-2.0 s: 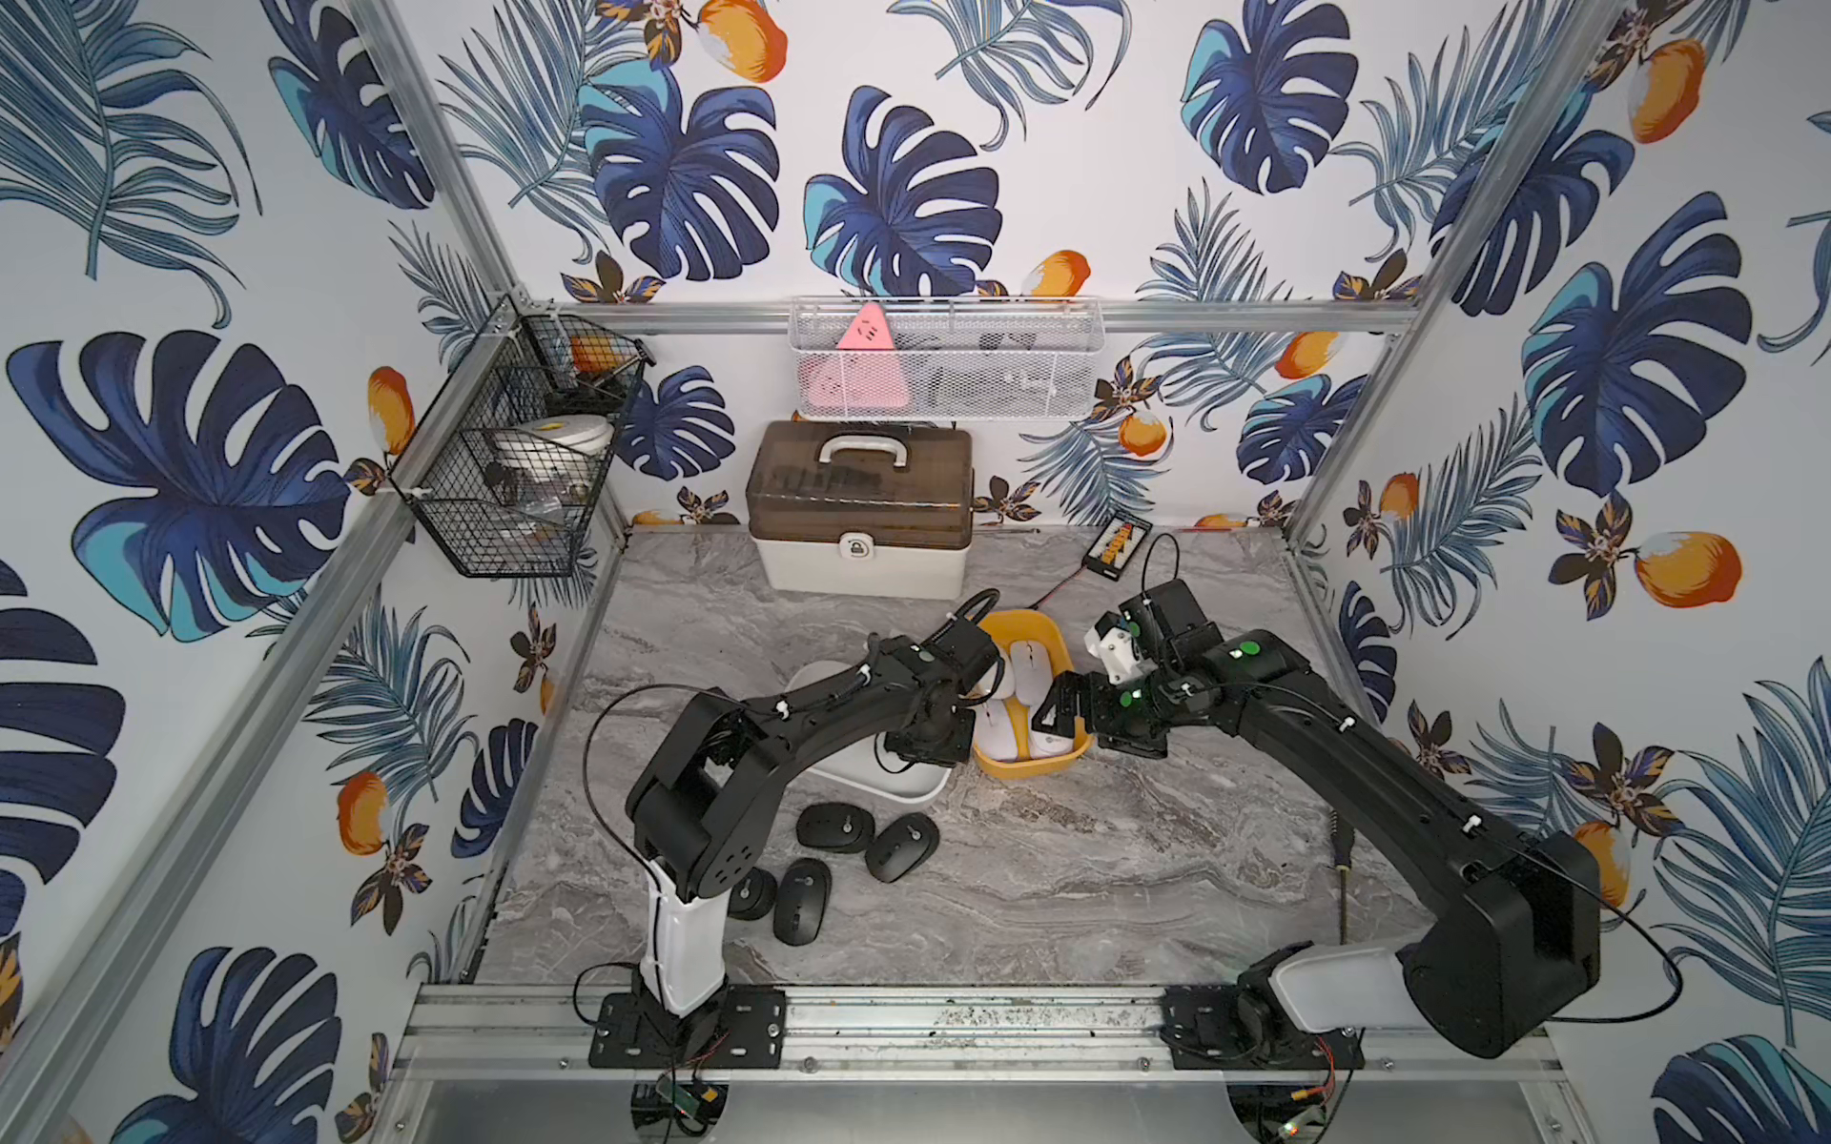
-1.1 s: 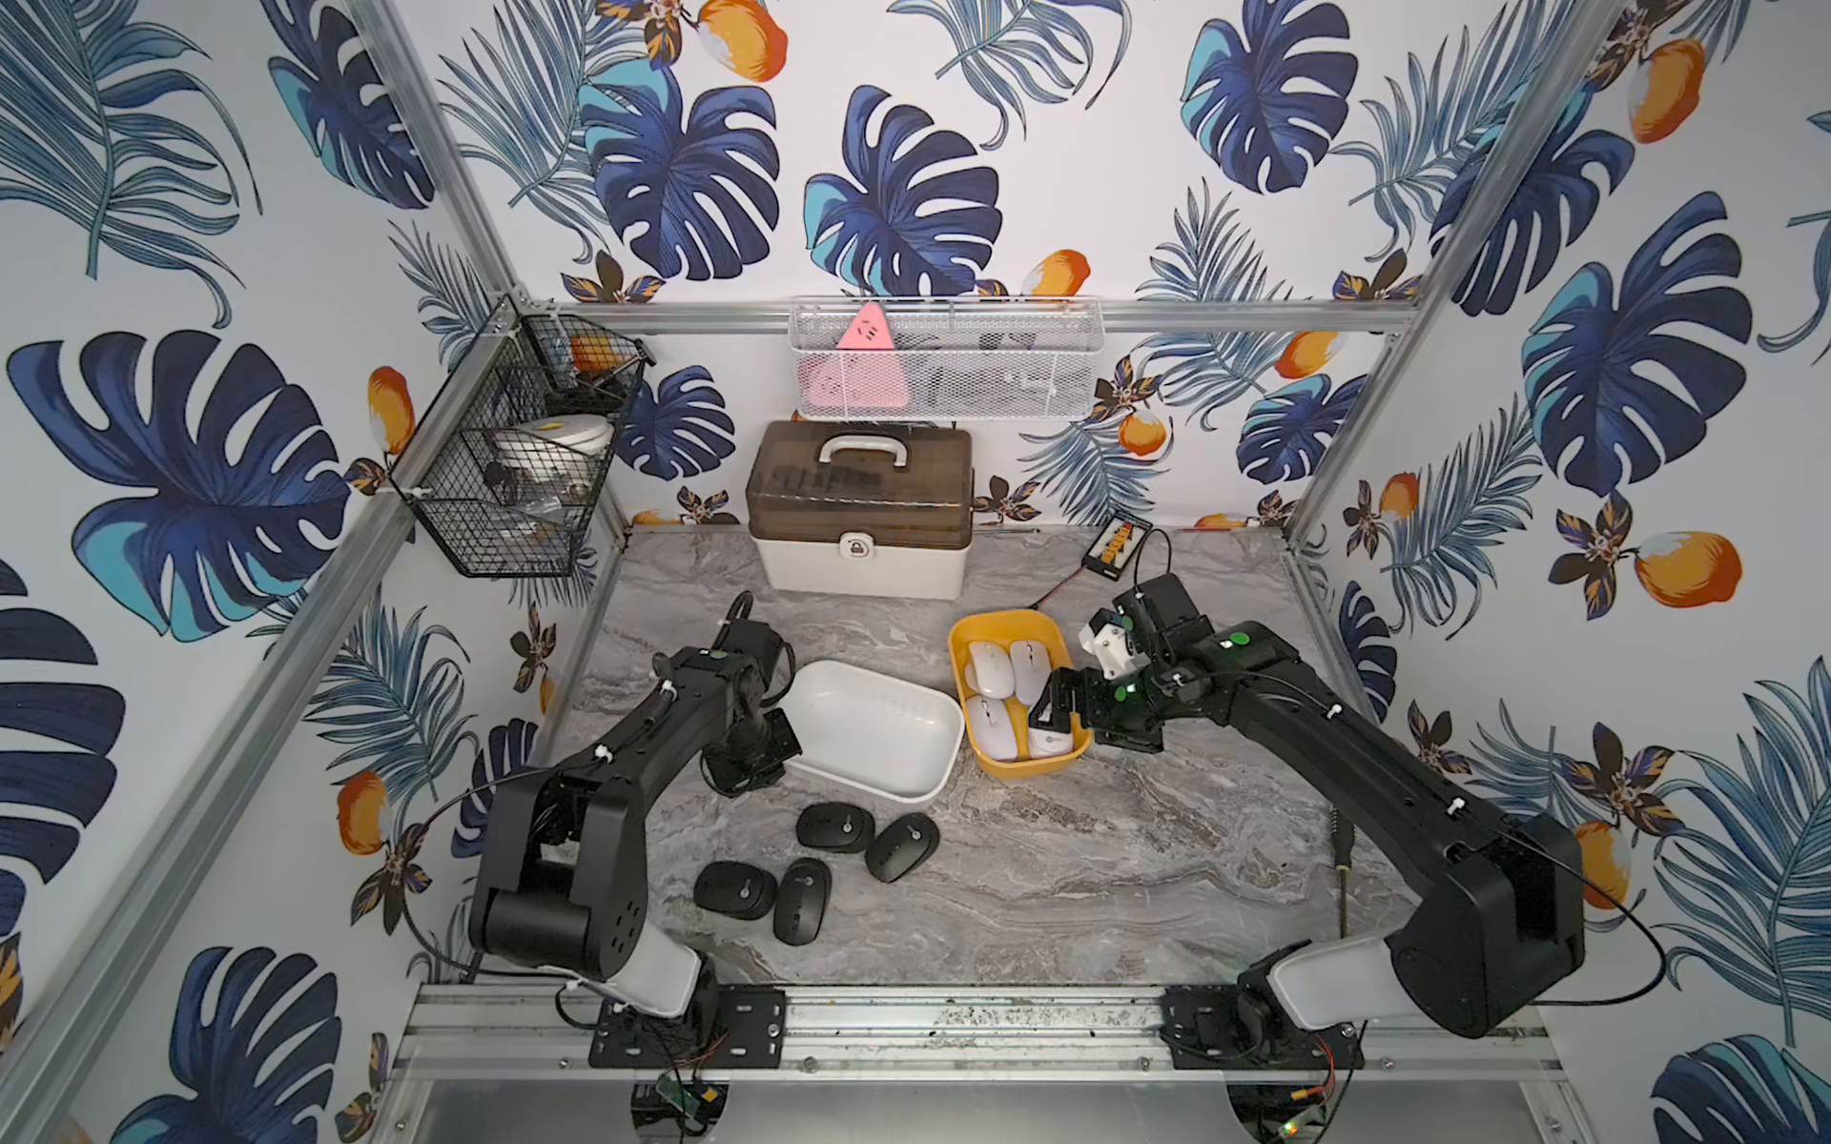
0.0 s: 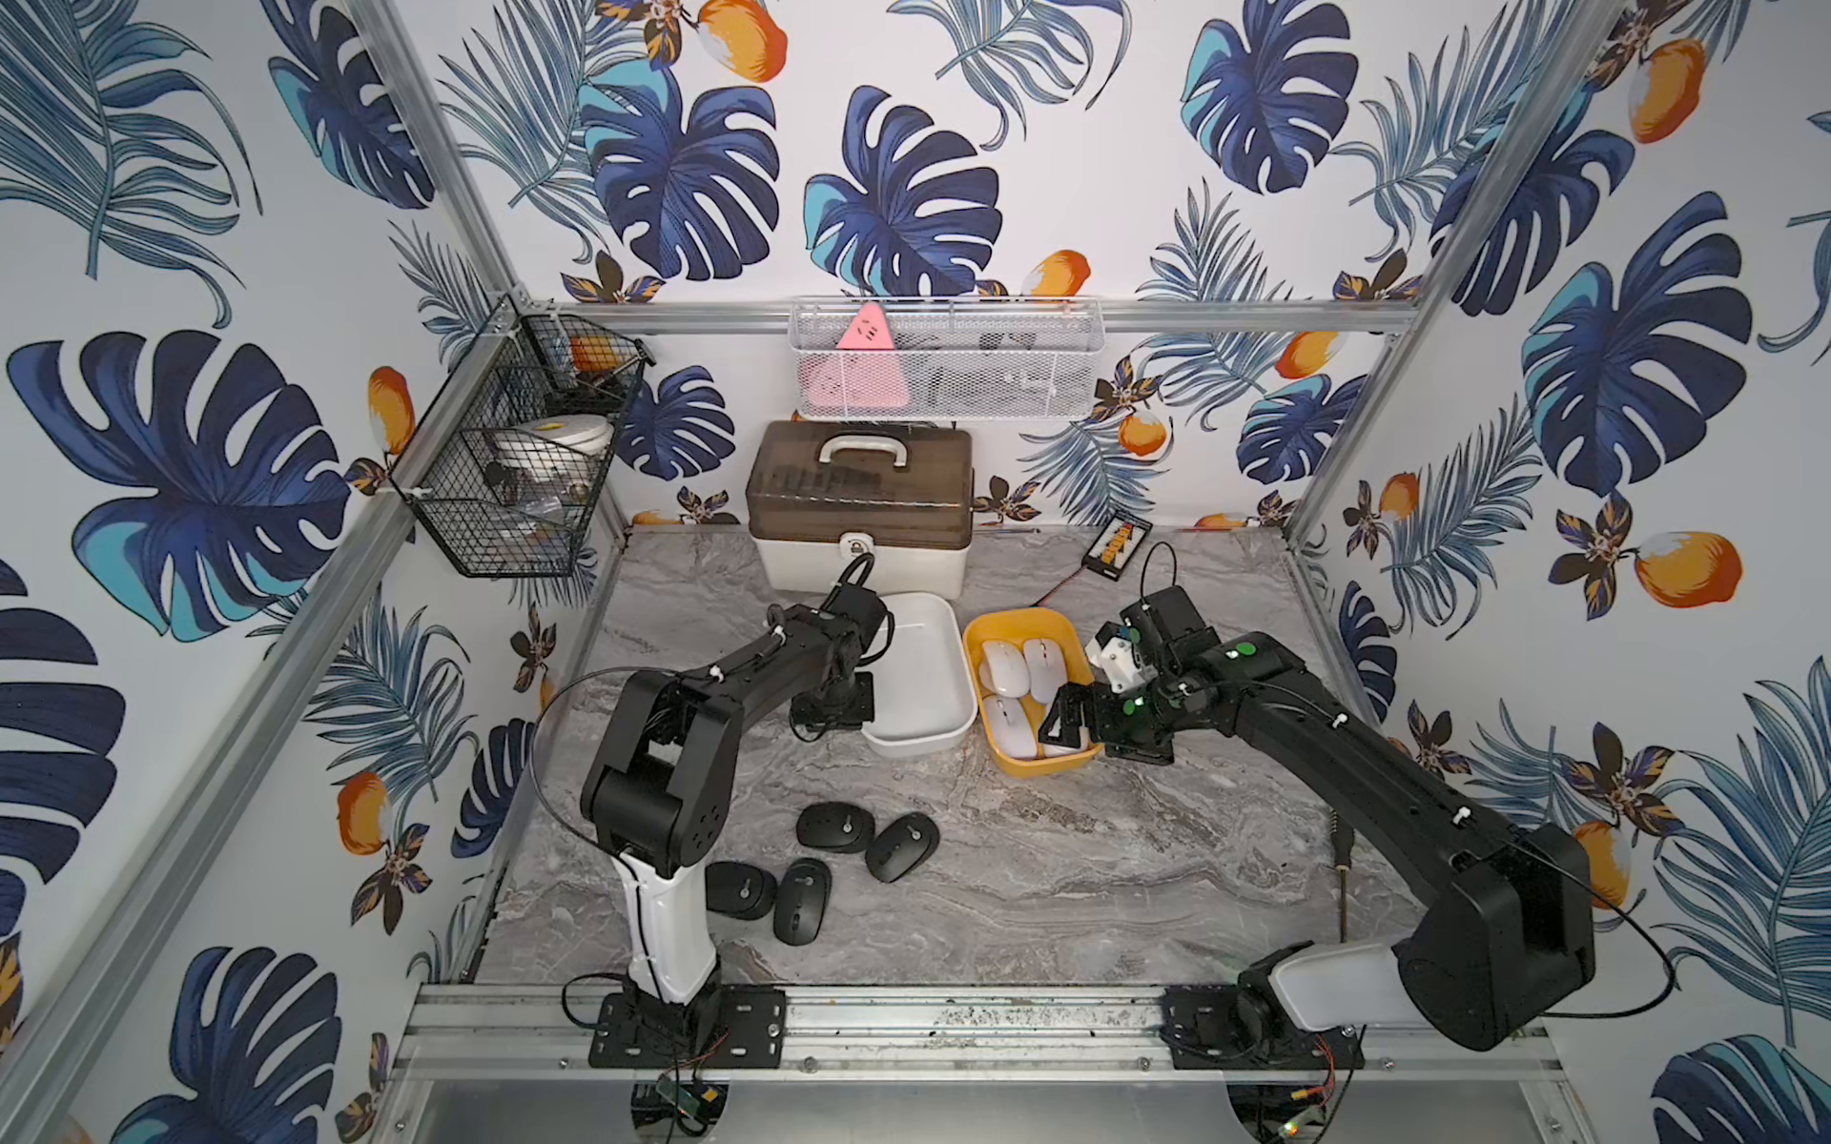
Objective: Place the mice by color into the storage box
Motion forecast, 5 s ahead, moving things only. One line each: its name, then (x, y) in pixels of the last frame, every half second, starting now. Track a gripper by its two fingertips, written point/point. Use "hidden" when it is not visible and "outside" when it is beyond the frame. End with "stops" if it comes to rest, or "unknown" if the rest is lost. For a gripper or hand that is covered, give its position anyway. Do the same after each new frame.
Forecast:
black mouse: (901, 847) (901, 847) (901, 847) (901, 847) (901, 847) (893, 867) (878, 901) (874, 902) (871, 904) (876, 903) (883, 885)
robot's left gripper: (828, 724)/(847, 723) (802, 804)/(870, 803) (825, 893)/(892, 906) (897, 806)/(904, 807) (905, 795)/(907, 795) (922, 839)/(925, 840) (901, 891)/(905, 892) (842, 908)/(917, 907) (842, 914)/(913, 897) (841, 909)/(900, 887) (854, 901)/(900, 886)
robot's right gripper: (1041, 736)/(1105, 750) (1036, 742)/(1099, 759) (1039, 755)/(1099, 769) (1080, 770)/(1142, 787) stops

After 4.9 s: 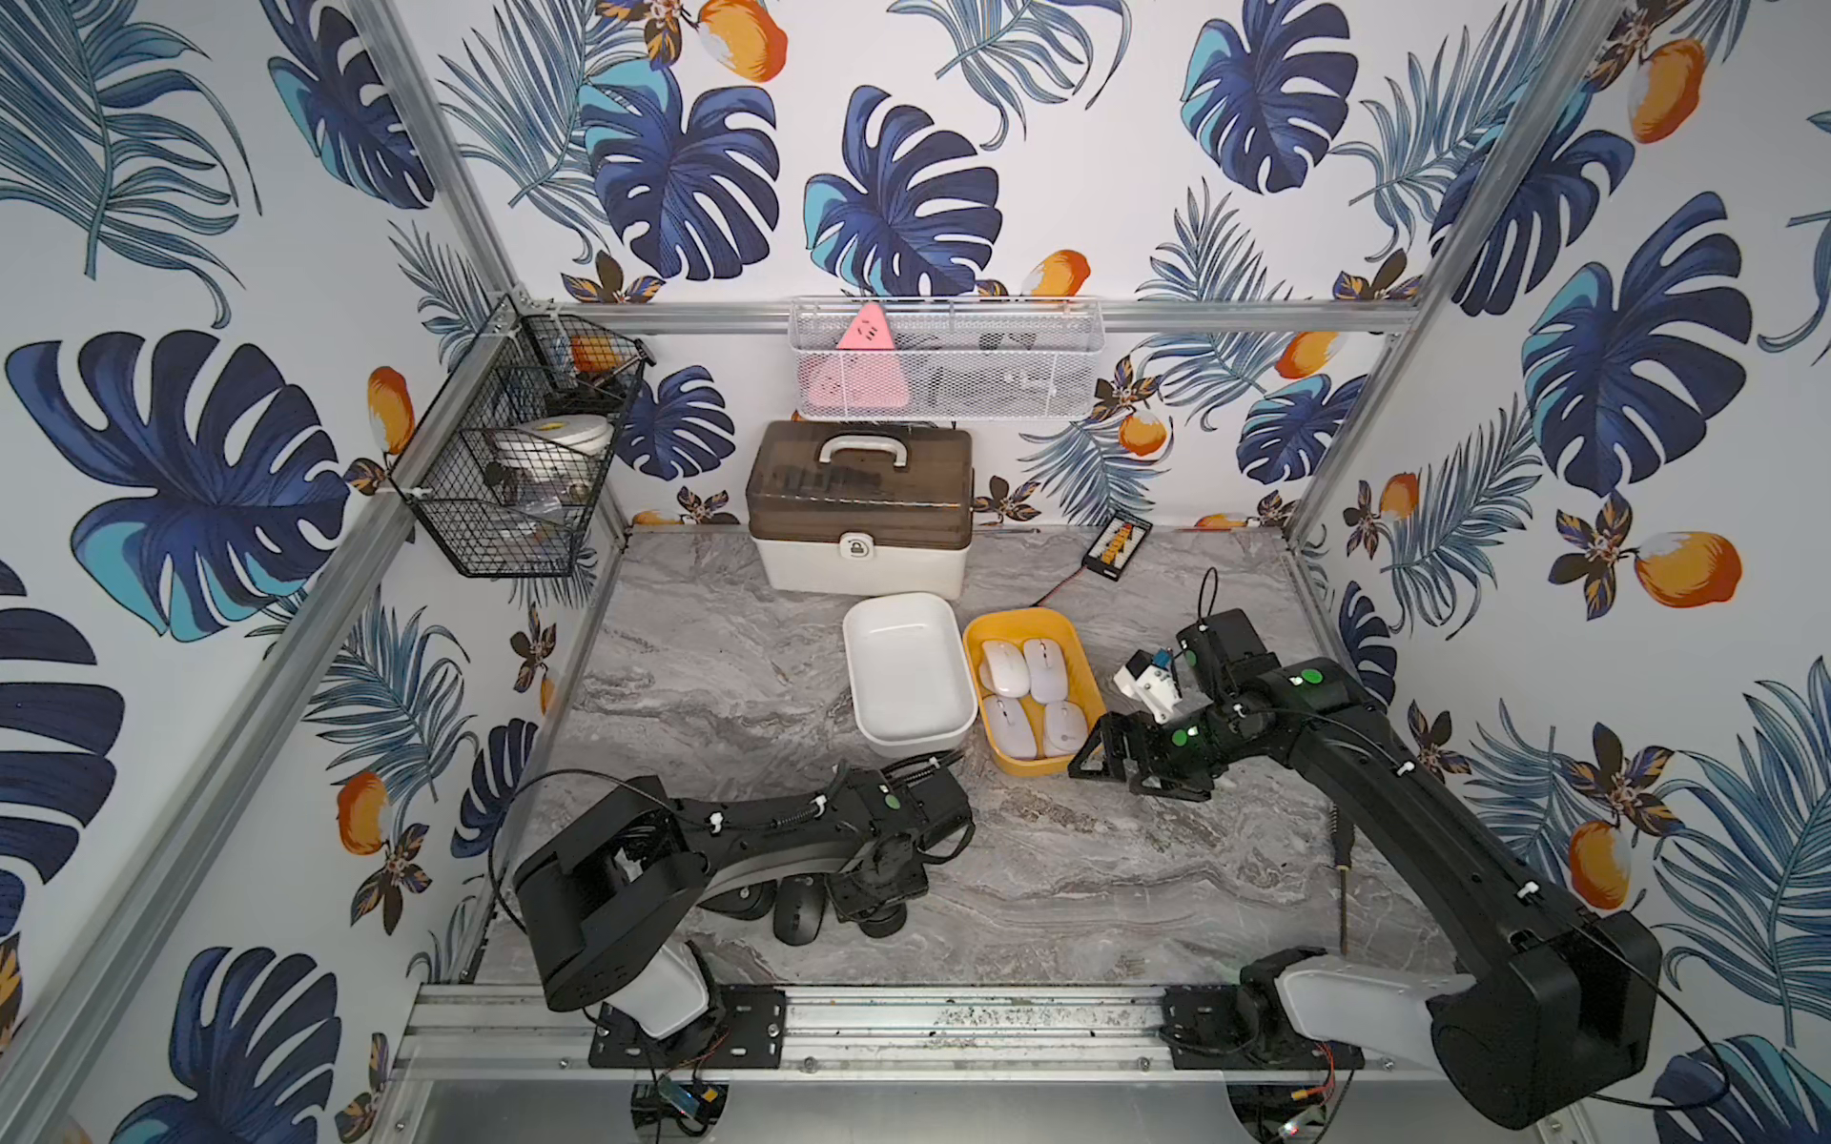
black mouse: (878, 901) (900, 823) (901, 711) (897, 712) (893, 716) (888, 719) (884, 721) hidden (884, 721) stops
black mouse: hidden (835, 827) (835, 827) (835, 827) (835, 827) (835, 827) (835, 827) (830, 834) (814, 848) stops
robot's left gripper: (854, 903)/(899, 887) (877, 825)/(926, 814) (886, 701)/(931, 698) (883, 704)/(924, 707) (867, 723)/(910, 728) (851, 720)/(911, 716) (806, 799)/(820, 793) (856, 793)/(869, 788) (847, 856)/(862, 852) (780, 863)/(846, 841) (775, 860)/(839, 841)

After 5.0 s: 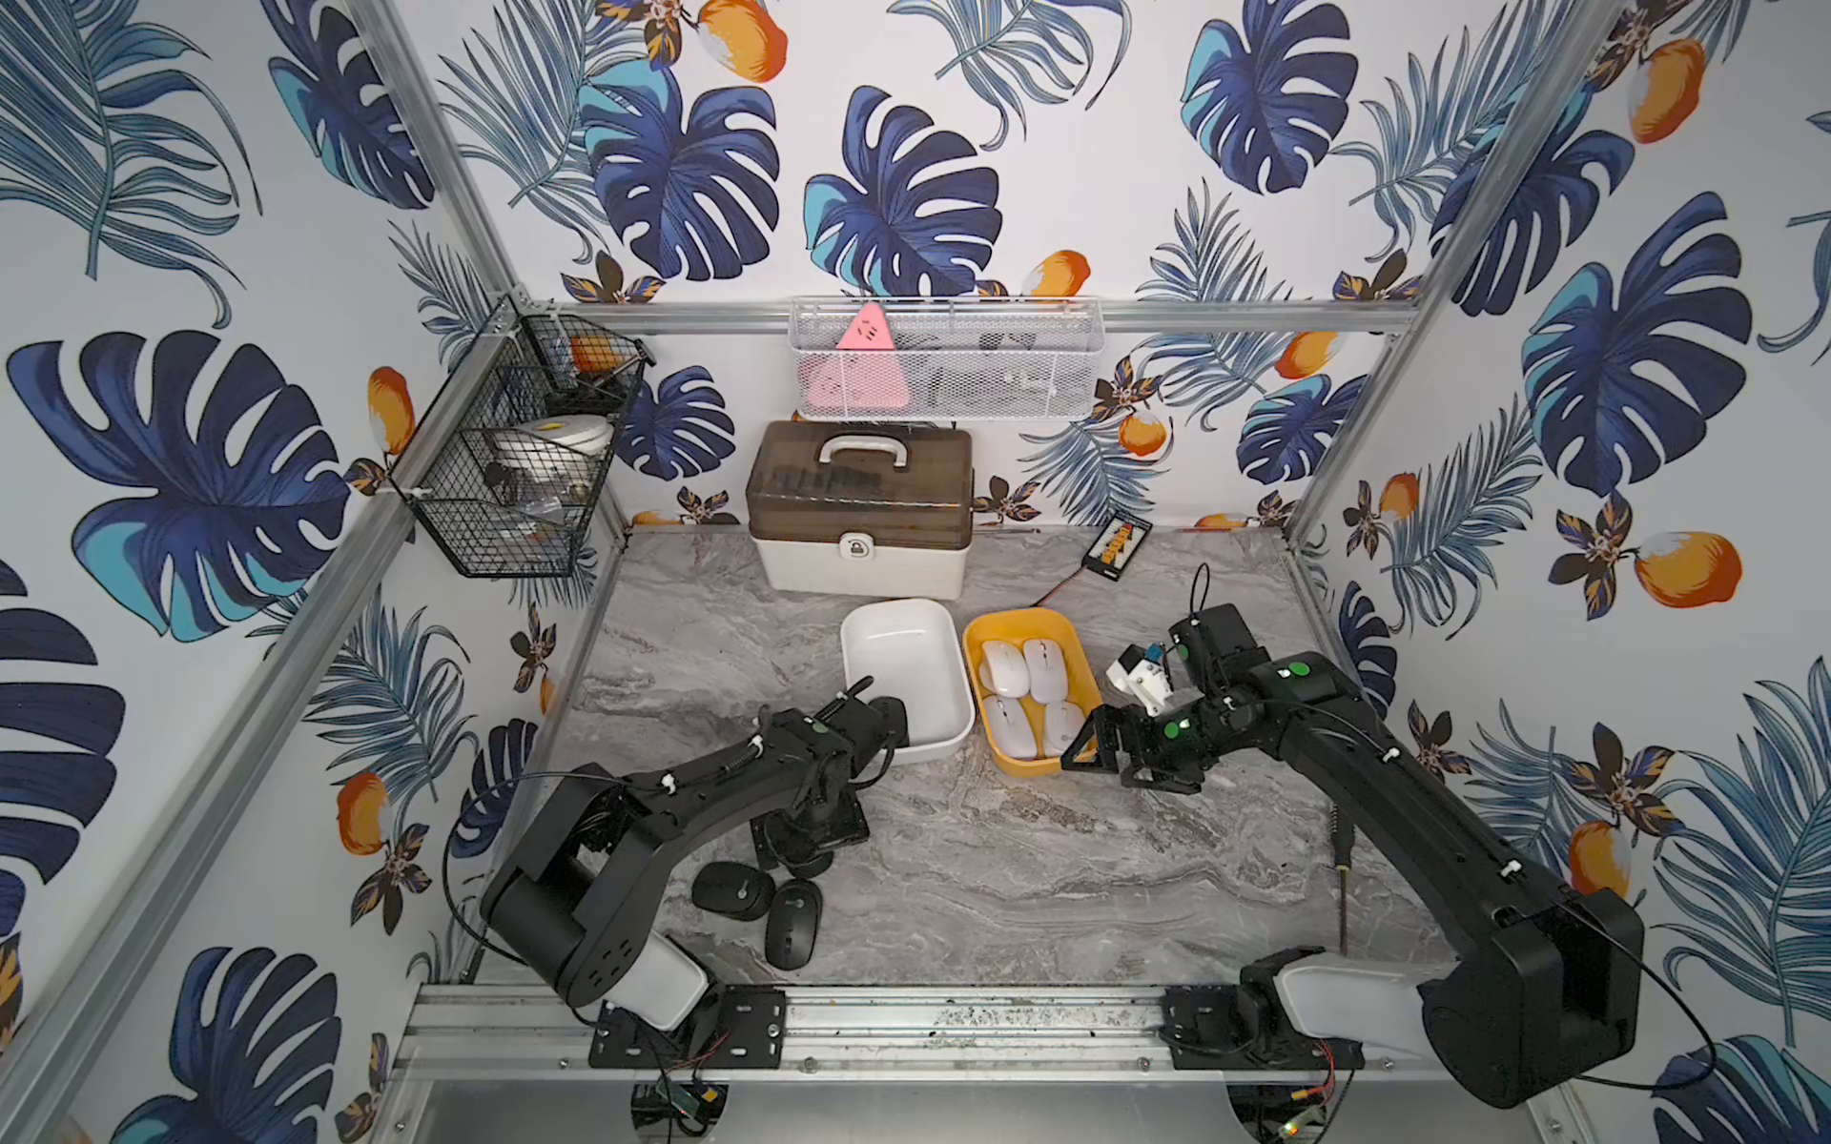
black mouse: (801, 844) (805, 836) (828, 779) (893, 746) (943, 723) stops
black mouse: (792, 924) (792, 924) (792, 924) (792, 924) (792, 924) (792, 924) (792, 924) (792, 924) (792, 924) (805, 917) (836, 899)
robot's left gripper: (776, 859)/(839, 840) (789, 852)/(830, 840) (812, 779)/(858, 769) (909, 718)/(953, 714) (925, 728)/(965, 725) (910, 721)/(967, 715) (787, 856)/(829, 846) (752, 919)/(778, 903) (754, 947)/(756, 945) (764, 955)/(767, 953) (848, 922)/(851, 920)

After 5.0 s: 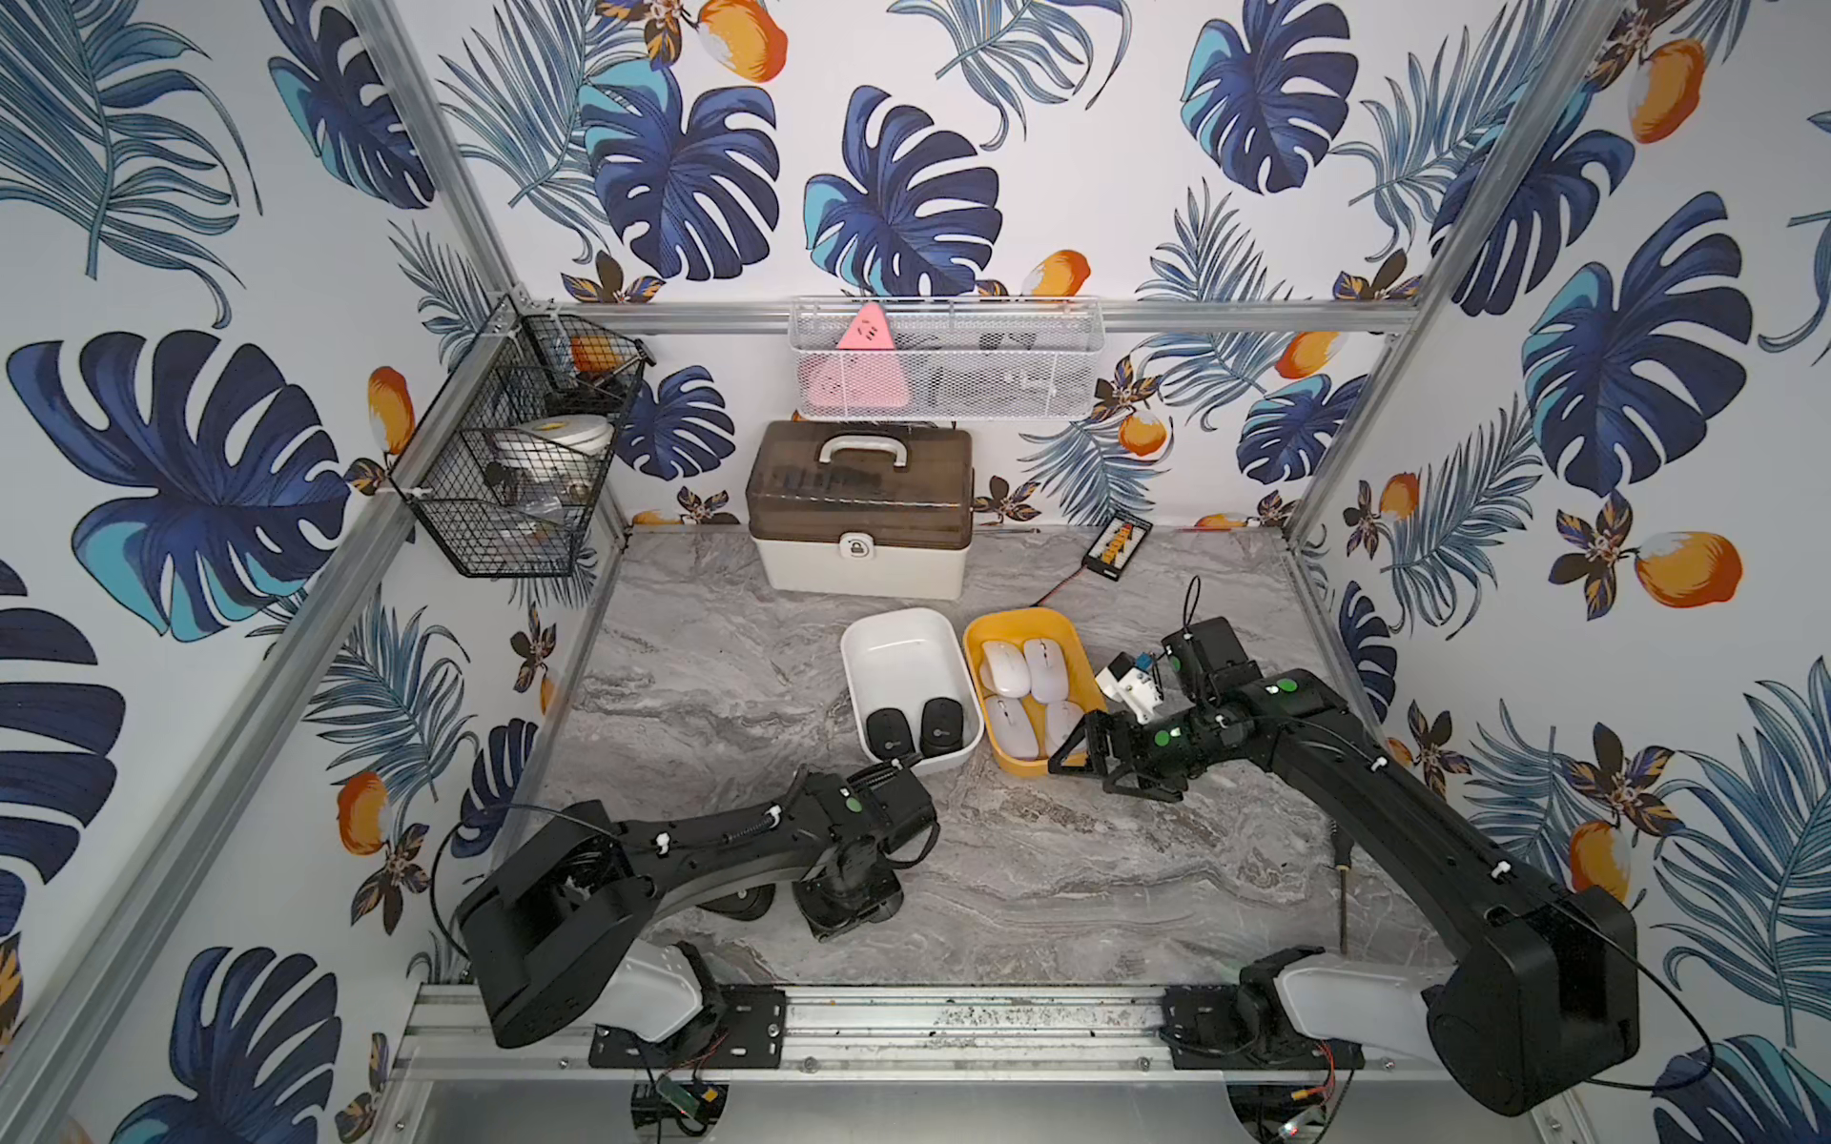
black mouse: (838, 898) (893, 884) (887, 867) (884, 861) (884, 861) (881, 869) (881, 889) (881, 911) (879, 915) (886, 913) (898, 848)
robot's left gripper: (852, 921)/(855, 919) (907, 910)/(910, 909) (930, 874)/(933, 873) (893, 818)/(896, 818) (891, 803)/(893, 803) (864, 828)/(866, 828) (857, 872)/(860, 872) (846, 895)/(912, 897) (854, 914)/(925, 930) (867, 905)/(918, 917) (876, 850)/(928, 850)

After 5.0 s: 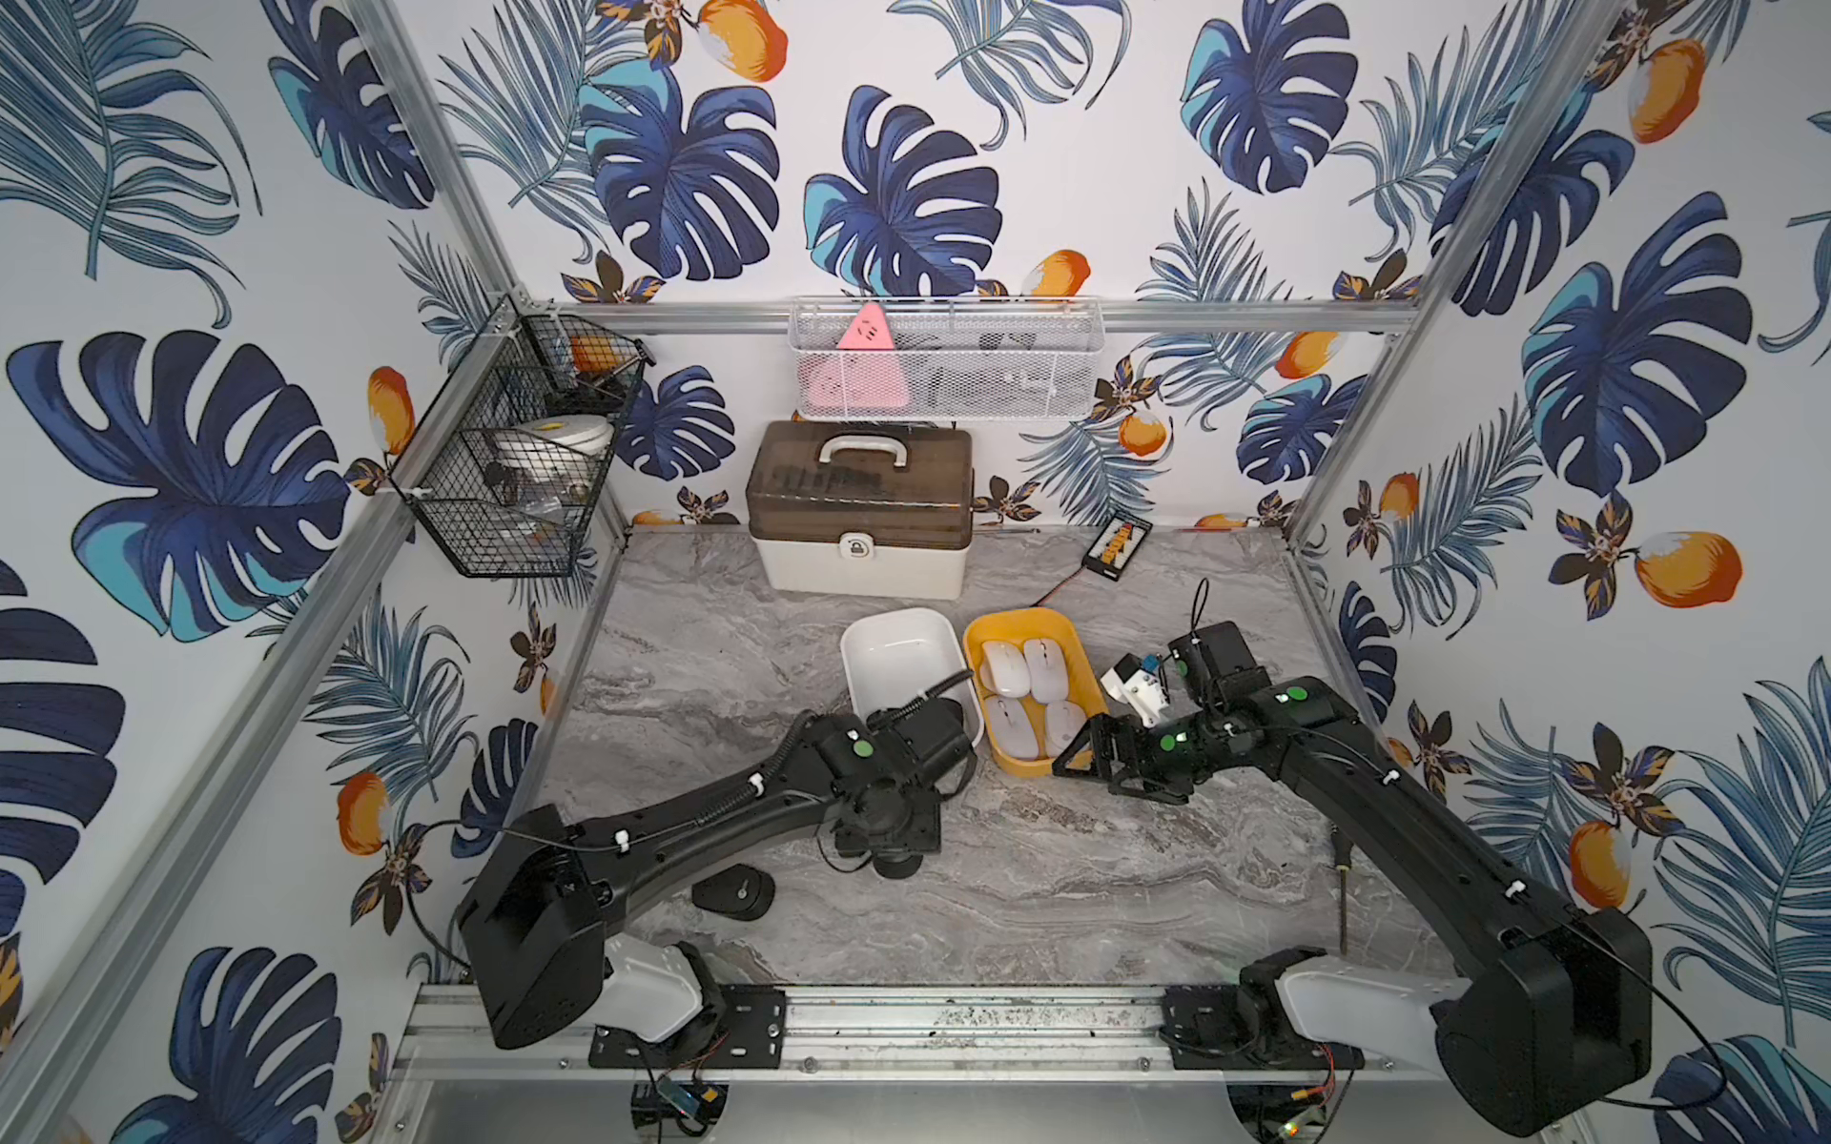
black mouse: (898, 844) (898, 681) (921, 681) stops
black mouse: (735, 889) (735, 889) (735, 889) (735, 889) (735, 889) (735, 889) (735, 889) (735, 889) (741, 875) (776, 805) (843, 704)
robot's left gripper: (875, 839)/(927, 837) (888, 702)/(932, 687) (904, 685)/(943, 671) (899, 686)/(945, 670) (859, 704)/(916, 678) (751, 890)/(809, 830) (719, 924)/(767, 856) (722, 921)/(759, 858) (730, 906)/(759, 858) (748, 840)/(780, 799) (834, 706)/(877, 688)

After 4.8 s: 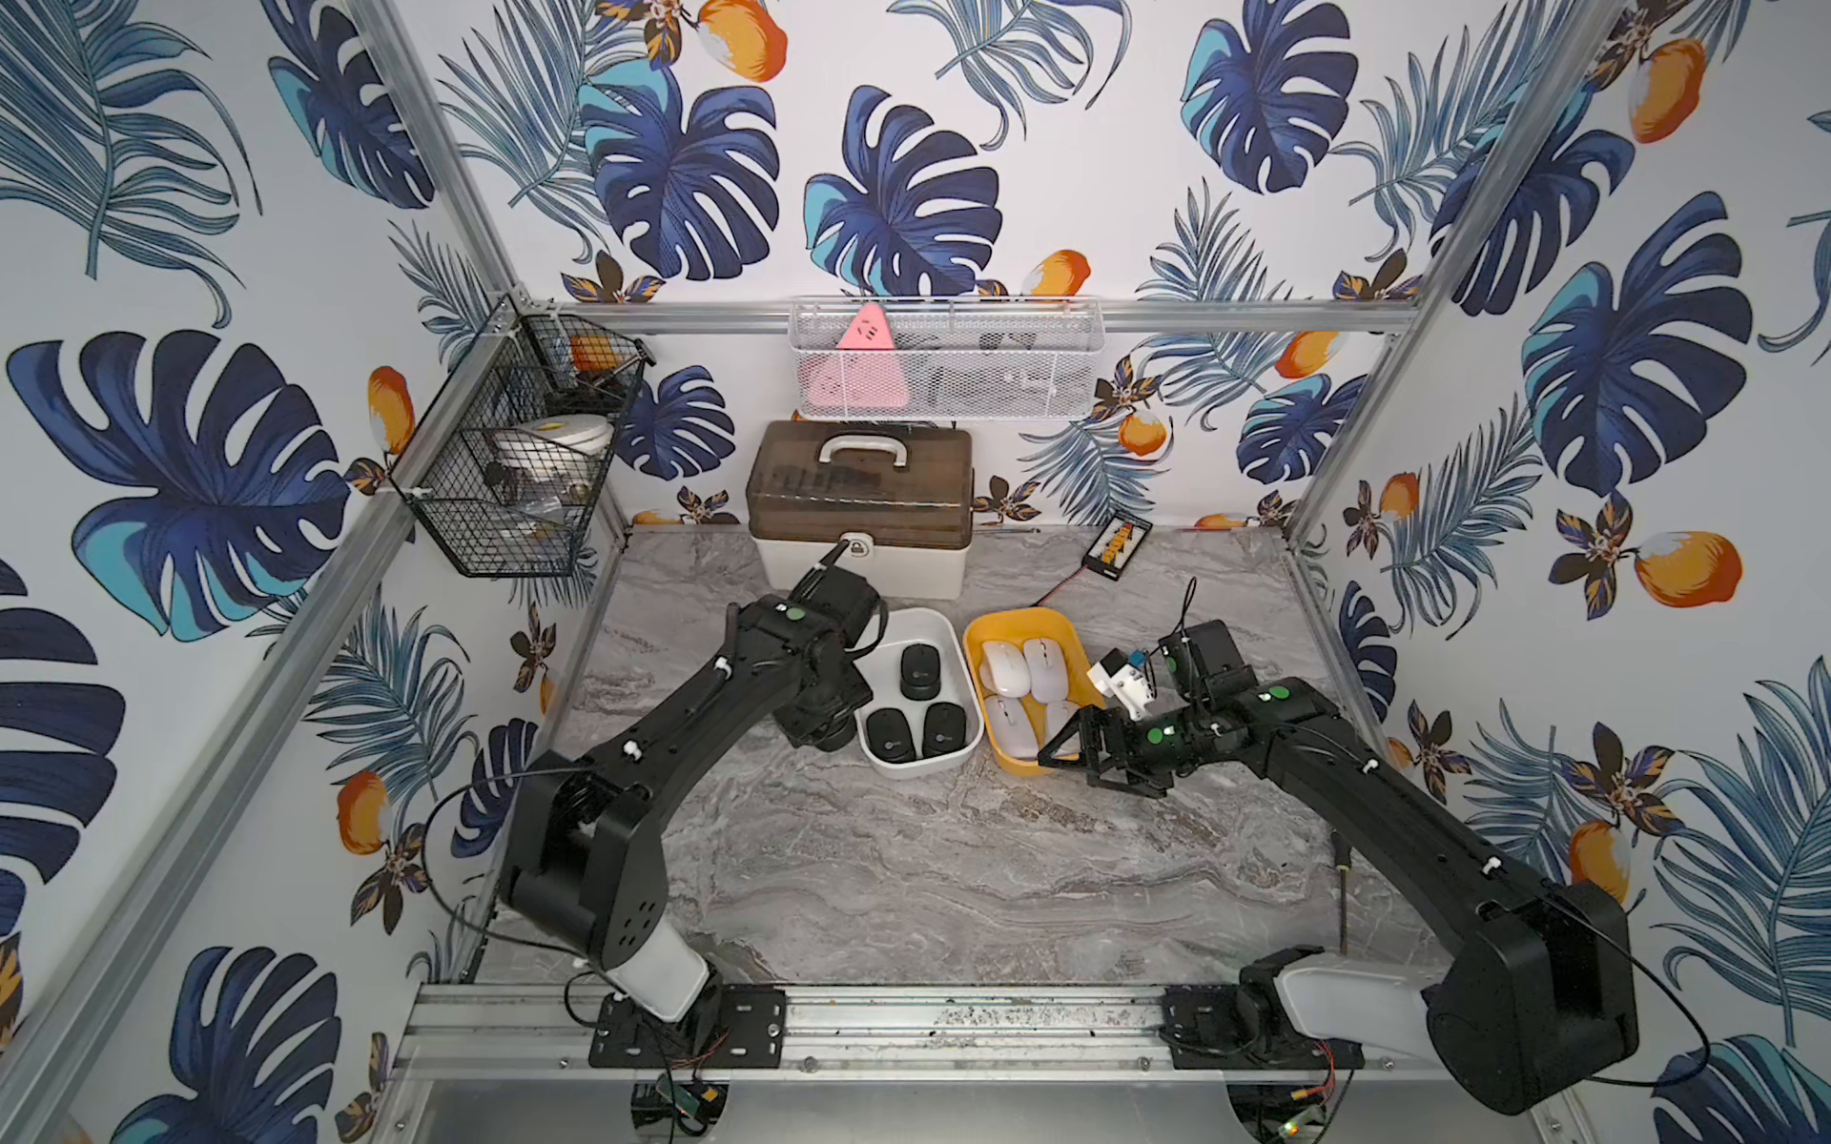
black mouse: (821, 721) (875, 678) stops
robot's left gripper: (805, 730)/(846, 704) (857, 681)/(898, 669) (859, 679)/(899, 669) (847, 687)/(896, 678) (841, 654)/(904, 633) (701, 688)/(776, 653) (651, 721)/(720, 691) (707, 704)/(774, 697) (715, 695)/(783, 691) stops
robot's right gripper: (1040, 759)/(1087, 780) (1038, 757)/(1085, 778) (1038, 760)/(1085, 781) (1038, 762)/(1085, 782) (1040, 734)/(1092, 753) (1126, 661)/(1192, 682) (1153, 677)/(1220, 696) (1151, 700)/(1218, 710) (1148, 684)/(1215, 692) (1137, 687)/(1203, 688) (1146, 672)/(1212, 676)

